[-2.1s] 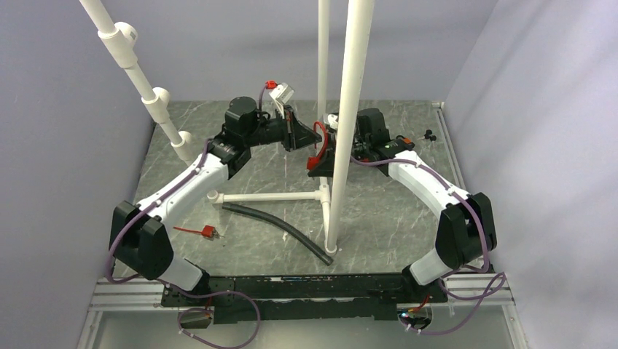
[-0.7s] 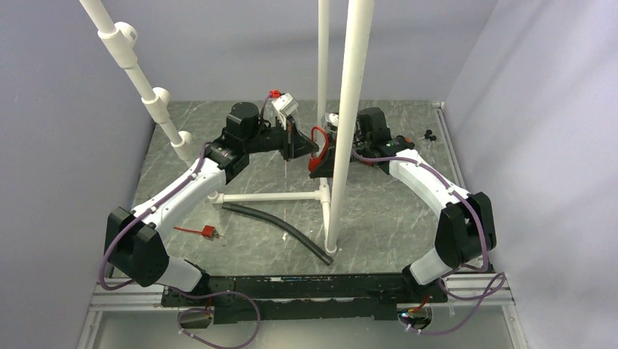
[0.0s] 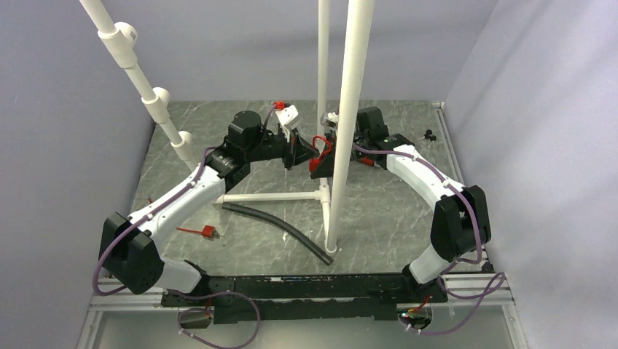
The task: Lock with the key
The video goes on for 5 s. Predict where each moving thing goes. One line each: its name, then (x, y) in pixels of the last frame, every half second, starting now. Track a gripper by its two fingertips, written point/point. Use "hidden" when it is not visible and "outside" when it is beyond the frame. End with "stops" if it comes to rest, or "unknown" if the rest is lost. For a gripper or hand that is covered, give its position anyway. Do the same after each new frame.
red padlock with looped cable: (320, 156) (321, 159) (321, 159) (316, 155) (311, 151) stops
robot's left gripper: (319, 155)/(319, 155) (321, 158)/(321, 158) (319, 158)/(319, 158) (321, 155)/(321, 155) (311, 161)/(315, 170) (313, 155)/(317, 163) (315, 151)/(318, 154) stops
robot's right gripper: (310, 174)/(310, 171) (313, 177)/(313, 173) (315, 178)/(315, 175) (314, 174)/(314, 171) (314, 175)/(314, 171) (313, 173)/(313, 169) (312, 171)/(311, 167) (315, 168)/(313, 159) (314, 165)/(312, 157) (311, 165)/(310, 162) (311, 169)/(310, 164)

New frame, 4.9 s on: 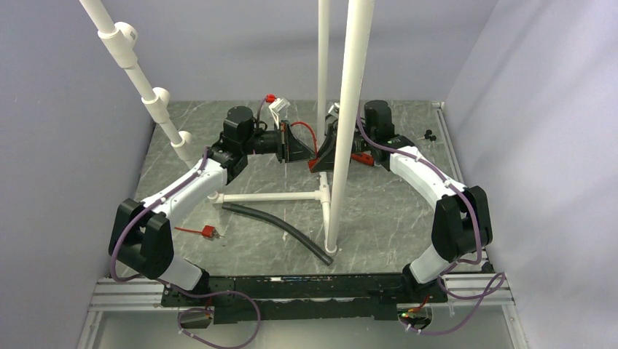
red padlock with looped cable: (309, 148) (308, 145) (311, 127) (313, 117) (315, 123) (314, 125) (315, 128) (315, 131) (312, 132) stops
robot's left gripper: (316, 155)/(316, 155) (310, 146)/(315, 151) (294, 147)/(300, 154) (295, 149)/(299, 151) (304, 144)/(304, 144) (303, 151)/(303, 151) (308, 153)/(308, 153) (310, 160)/(310, 160) (290, 145)/(296, 153) (298, 140)/(303, 142) (305, 138)/(305, 138)
robot's right gripper: (311, 169)/(310, 163) (310, 165)/(310, 164) (311, 146)/(311, 145) (309, 135)/(310, 135) (306, 141)/(307, 142) (305, 144)/(307, 145) (305, 145)/(307, 147) (307, 152)/(309, 153) (305, 154)/(306, 155) (307, 156)/(307, 155) (305, 161)/(305, 160)

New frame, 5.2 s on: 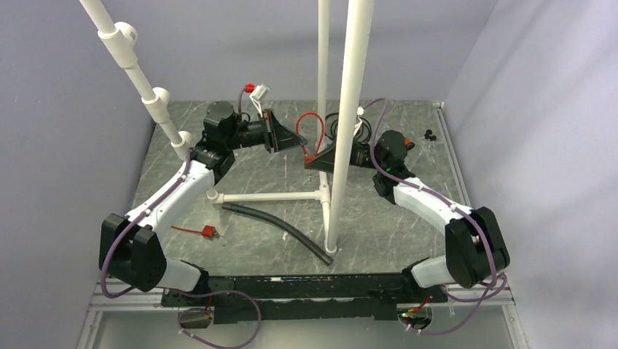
red padlock with looped cable: (310, 137) (314, 147) (314, 148) (313, 144) (317, 133) (323, 121) (325, 116) (325, 114) (325, 113) (324, 120) (319, 137)
robot's left gripper: (307, 141)/(307, 141) (313, 151)/(313, 151) (309, 153)/(309, 153) (313, 150)/(313, 150) (312, 138)/(315, 140) (294, 129)/(303, 135) (311, 151)/(316, 155) (313, 148)/(316, 149) (314, 147)/(314, 147) (313, 152)/(314, 152) (301, 145)/(305, 154)
robot's right gripper: (305, 164)/(305, 162) (306, 171)/(306, 169) (305, 170)/(306, 168) (306, 167)/(307, 165) (307, 154)/(308, 152) (313, 142)/(314, 141) (313, 137)/(315, 137) (313, 136)/(314, 136) (313, 137)/(314, 136) (313, 143)/(313, 142) (312, 163)/(312, 161)

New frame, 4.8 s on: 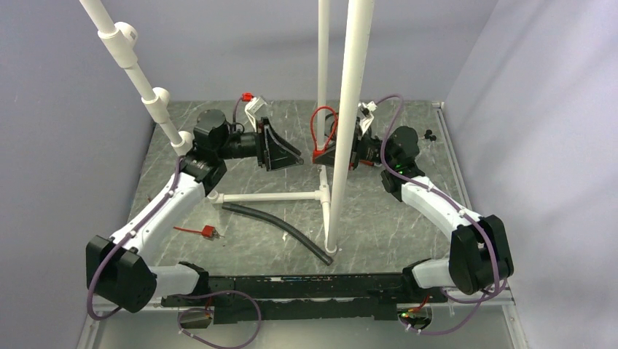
red padlock with looped cable: (323, 134) (312, 143) (307, 137) (303, 129) (299, 122) (297, 120) (296, 120) (288, 107) (290, 126) (293, 140) (295, 148)
robot's left gripper: (300, 152)/(303, 159) (309, 148)/(312, 152) (315, 149)/(317, 152) (314, 147)/(314, 147) (307, 127)/(307, 127) (307, 124)/(307, 124) (303, 122)/(303, 122) (298, 107)/(298, 107) (299, 130)/(299, 130) (302, 155)/(302, 156) (302, 157)/(302, 158)
robot's right gripper: (314, 159)/(314, 156) (307, 166)/(307, 164) (304, 168)/(304, 166) (305, 166)/(303, 158) (304, 159)/(302, 151) (300, 153)/(300, 152) (300, 151)/(300, 151) (300, 169)/(300, 169) (326, 161)/(326, 161) (406, 169)/(407, 169) (430, 188)/(431, 188)

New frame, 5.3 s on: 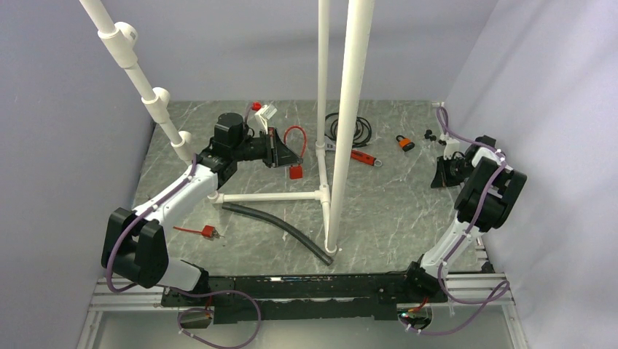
red padlock with looped cable: (295, 153) (295, 155) (295, 157) (295, 159) (296, 157) (299, 157) (324, 159) (373, 169) (399, 181) stops
robot's left gripper: (302, 160)/(302, 160) (302, 162)/(303, 162) (309, 166)/(309, 166) (299, 162)/(300, 162) (302, 162)/(302, 162) (303, 162)/(303, 161) (287, 167)/(309, 157) (280, 172)/(302, 168) (282, 174)/(302, 173) (285, 175)/(302, 179) (272, 184)/(285, 200)
robot's right gripper: (432, 186)/(433, 186) (426, 182)/(440, 181) (382, 150)/(398, 144) (320, 168)/(332, 163) (299, 175)/(310, 169) (297, 177)/(303, 174) (319, 174)/(323, 171) (391, 187)/(394, 181) (414, 197)/(414, 189) (417, 194)/(416, 182) (413, 190)/(415, 167)

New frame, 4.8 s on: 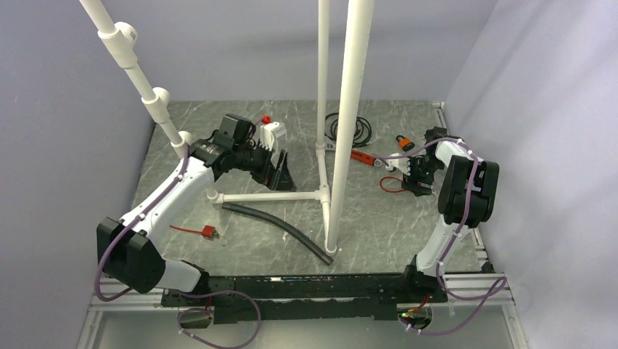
red padlock with long open cable: (187, 228) (187, 228) (187, 228) (187, 228) (187, 228) (198, 222) (235, 211) (278, 199) (298, 198) stops
black corrugated hose: (282, 226) (282, 226) (282, 226) (282, 226) (282, 226) (282, 226) (285, 227) (295, 233) (299, 236) stops
robot's left gripper: (280, 178)/(295, 188) (252, 201)/(259, 223) (220, 220)/(215, 246) (212, 221)/(205, 244) (216, 221)/(209, 241) (223, 225)/(220, 233) (270, 200)/(268, 208) (320, 172)/(321, 180) (327, 170)/(331, 188) (294, 161)/(301, 177) (290, 171)/(296, 185)
robot's right gripper: (416, 195)/(416, 177) (402, 182)/(408, 160) (385, 169)/(397, 152) (380, 166)/(394, 151) (380, 165)/(394, 151) (379, 161)/(393, 146) (371, 154)/(384, 136) (369, 157)/(381, 141) (371, 165)/(382, 148) (353, 184)/(355, 161) (341, 193)/(334, 170)

